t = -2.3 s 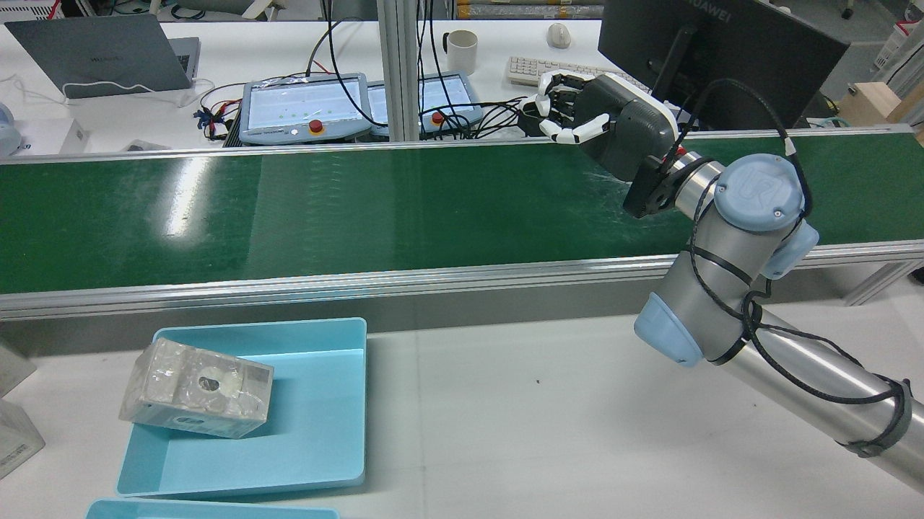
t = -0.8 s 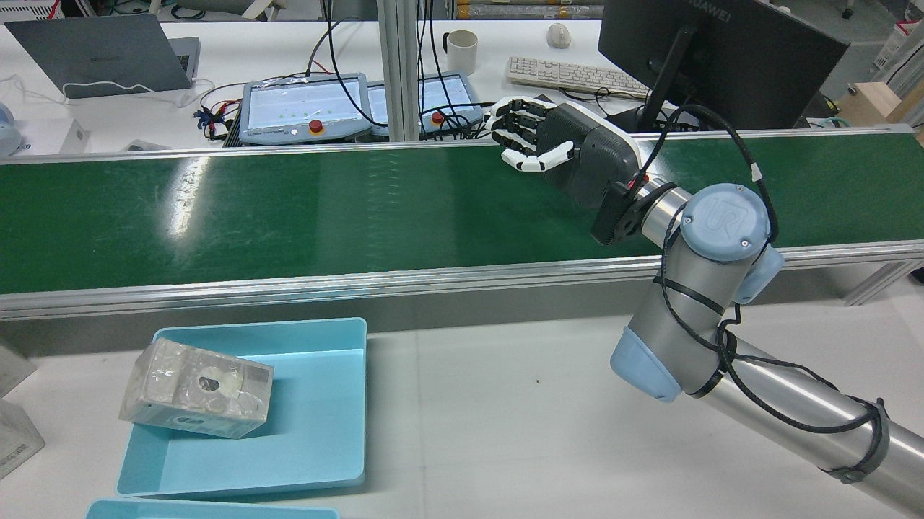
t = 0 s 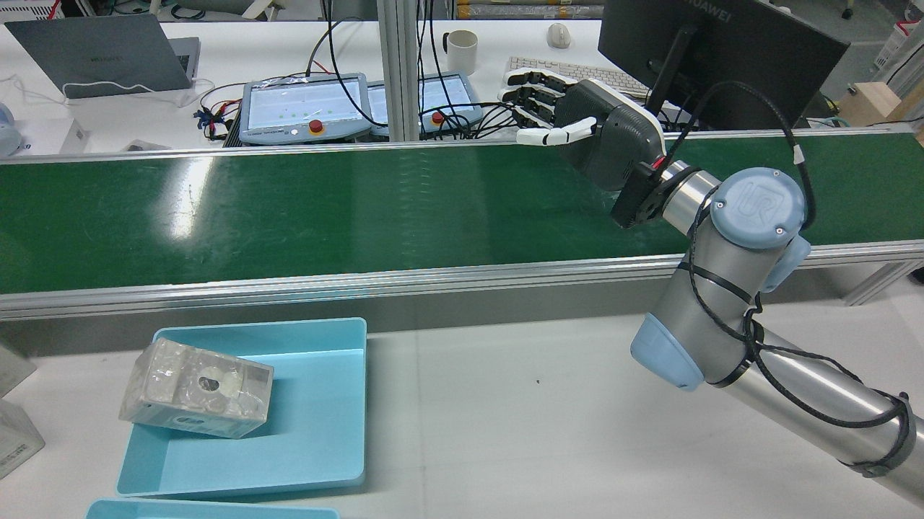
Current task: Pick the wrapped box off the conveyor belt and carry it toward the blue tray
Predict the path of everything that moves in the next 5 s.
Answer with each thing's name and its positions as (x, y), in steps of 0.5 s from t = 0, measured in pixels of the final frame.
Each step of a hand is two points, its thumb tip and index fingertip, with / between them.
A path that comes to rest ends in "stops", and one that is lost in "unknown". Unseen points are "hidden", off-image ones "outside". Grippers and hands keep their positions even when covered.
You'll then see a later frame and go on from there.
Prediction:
wrapped white box: hidden hidden (3, 206) (5, 200) (11, 193) (18, 186) (34, 184) (52, 182) (70, 182) (93, 181) (115, 179)
black and white robot hand: (518, 137)/(507, 81) (537, 143)/(524, 86) (551, 148)/(535, 89) (554, 147)/(539, 89) (553, 137)/(539, 84) (550, 119)/(539, 74) (490, 127)/(475, 70) (459, 140)/(443, 76) (444, 152)/(428, 84) (451, 144)/(432, 76) (457, 136)/(437, 67)

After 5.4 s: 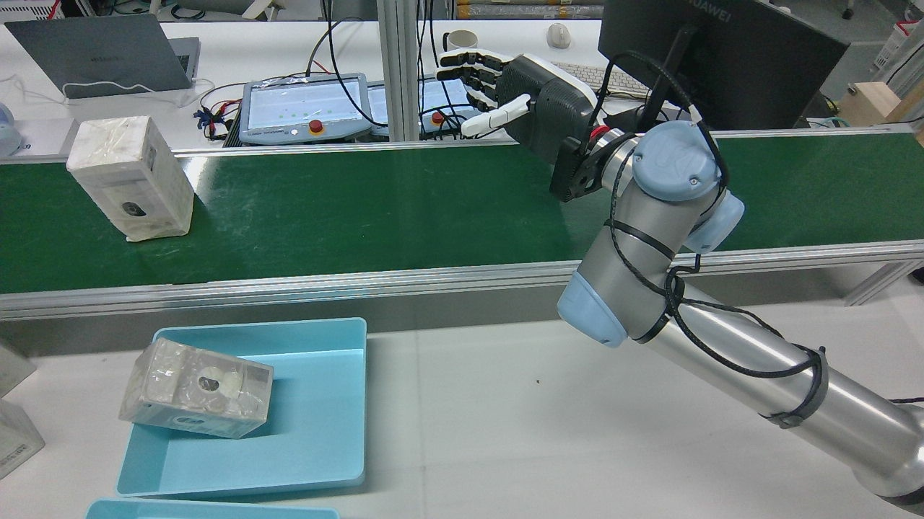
wrapped white box: (131, 179) (154, 178) (177, 177) (200, 176) (223, 175) (247, 174) (270, 173) (292, 172) (315, 171) (337, 170) (359, 169)
black and white robot hand: (462, 130)/(440, 61) (460, 134)/(439, 66) (458, 138)/(437, 72) (457, 143)/(437, 78) (465, 153)/(442, 88) (472, 162)/(447, 97) (474, 161)/(454, 100) (475, 160)/(455, 98) (476, 159)/(457, 97) (477, 162)/(459, 100) (473, 171)/(449, 107)

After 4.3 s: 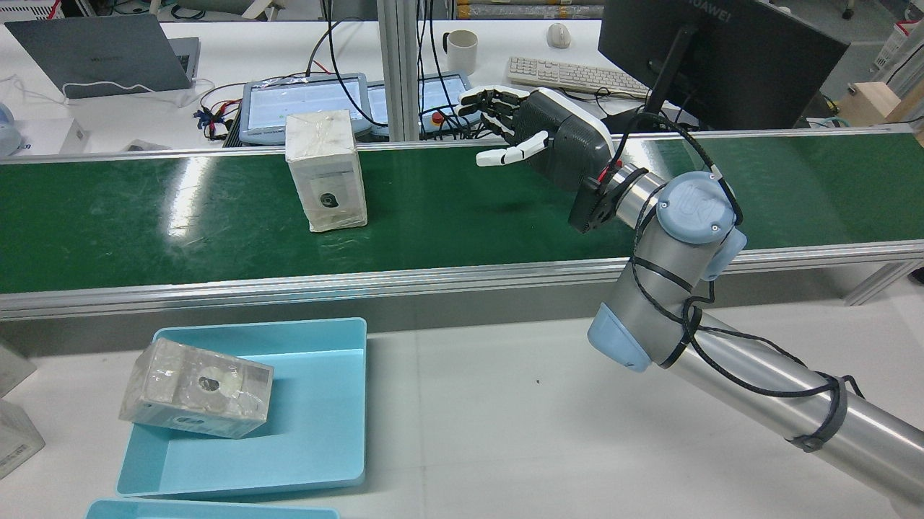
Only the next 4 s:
wrapped white box: (326, 170) (348, 170) (370, 168) (392, 167) (410, 166) (390, 168) (360, 203) (331, 249) (310, 281)
black and white robot hand: (478, 160)/(461, 99) (476, 165)/(455, 103) (470, 174)/(443, 110) (459, 172)/(434, 114) (428, 172)/(409, 110) (388, 183)/(381, 120) (352, 216)/(356, 154) (317, 254)/(331, 195) (293, 281)/(313, 223)

